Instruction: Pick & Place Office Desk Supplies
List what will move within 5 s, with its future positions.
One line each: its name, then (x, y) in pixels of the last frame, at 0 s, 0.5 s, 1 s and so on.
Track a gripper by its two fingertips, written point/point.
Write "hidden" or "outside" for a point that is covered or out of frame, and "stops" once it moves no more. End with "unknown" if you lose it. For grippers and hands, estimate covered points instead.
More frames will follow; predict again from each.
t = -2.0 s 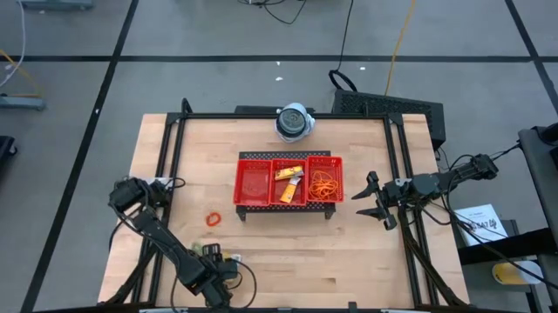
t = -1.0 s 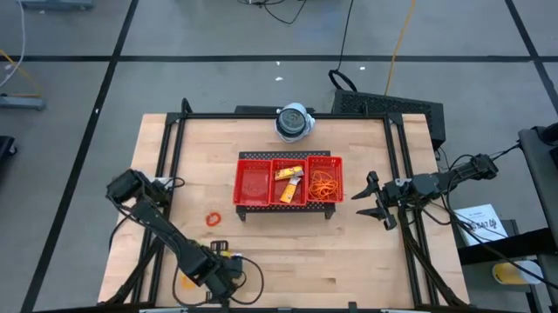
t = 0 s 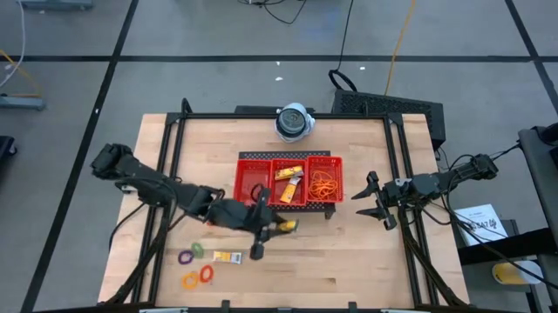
yellow glue stick: (283, 226) (289, 188) (288, 180) stops
robot's left gripper: (292, 223)/(291, 230) (297, 184)/(297, 191) (291, 173)/(293, 179) (294, 179)/(296, 185) (294, 178)/(296, 184) (292, 172)/(297, 187) (283, 175)/(286, 191) (270, 218)/(265, 234) (249, 248)/(243, 266) (234, 248)/(231, 266) (232, 250)/(231, 266)

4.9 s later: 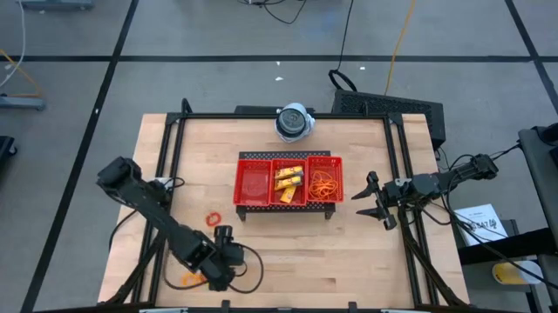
yellow glue stick with white label: hidden hidden hidden hidden hidden (255, 243) (278, 225) (282, 209) (285, 192) (287, 186) (287, 188)
robot's left gripper: (235, 250)/(234, 268) (224, 250)/(224, 266) (226, 252)/(226, 266) (231, 255)/(231, 262) (242, 249)/(241, 257) (263, 240)/(263, 249) (283, 223)/(282, 233) (287, 189)/(287, 199) (289, 181)/(289, 191) (290, 182)/(291, 192) (293, 187)/(294, 196)

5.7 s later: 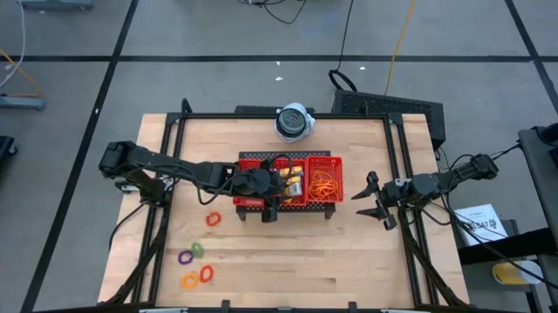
robot's left gripper: (291, 186)/(292, 195) (291, 186)/(292, 195) (291, 188)/(292, 201) (283, 178)/(284, 196) (233, 188)/(236, 204) (220, 194)/(226, 211) (210, 192)/(219, 204) (201, 203)/(211, 212) (203, 209)/(213, 216) (203, 212)/(213, 219) (205, 211)/(210, 214)

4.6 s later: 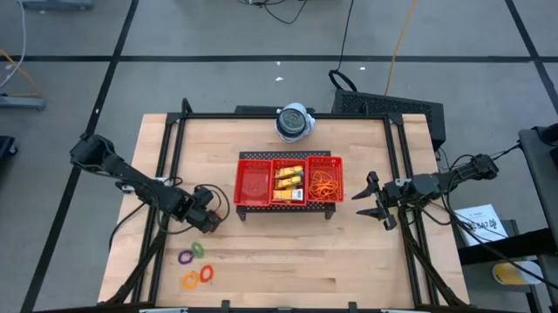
red coiled ring: (213, 219) (213, 219) (213, 219) (213, 219) (215, 218) (219, 216) (227, 223) (237, 230) (243, 202) (251, 181) (252, 177)
robot's left gripper: (203, 212)/(212, 218) (206, 210)/(211, 213) (206, 210)/(211, 213) (207, 210)/(211, 213) (208, 211)/(210, 212) (213, 214)/(214, 214) (230, 223)/(230, 223) (238, 227)/(238, 229) (243, 195)/(242, 196) (249, 173)/(249, 174) (249, 171)/(249, 173)

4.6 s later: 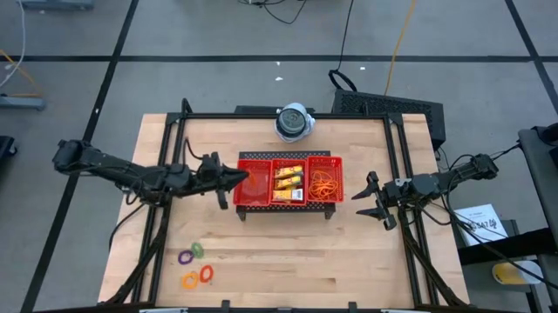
red coiled ring: (207, 274) (207, 274) (207, 274) (207, 274) (207, 274) (207, 274) (207, 274) hidden hidden (210, 270) (229, 259)
robot's left gripper: (249, 172)/(249, 173) (249, 171)/(249, 173) (249, 171)/(250, 173) (247, 169)/(250, 176) (233, 206)/(227, 213) (223, 244)/(216, 248) (217, 257)/(218, 266) (206, 266)/(211, 274) (207, 262)/(212, 270) (207, 259)/(211, 265) (226, 246)/(226, 246)

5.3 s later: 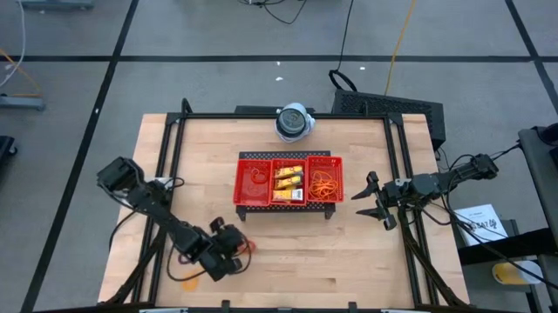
red coiled ring: (248, 248) (266, 248) (270, 237) (264, 218) (257, 198) (256, 183) (254, 175) stops
robot's left gripper: (244, 243)/(244, 244) (264, 242)/(265, 243) (285, 245)/(284, 247) (273, 241)/(273, 242) (254, 205)/(254, 206) (249, 180)/(250, 182) (248, 172)/(249, 174) (246, 167)/(248, 169) stops

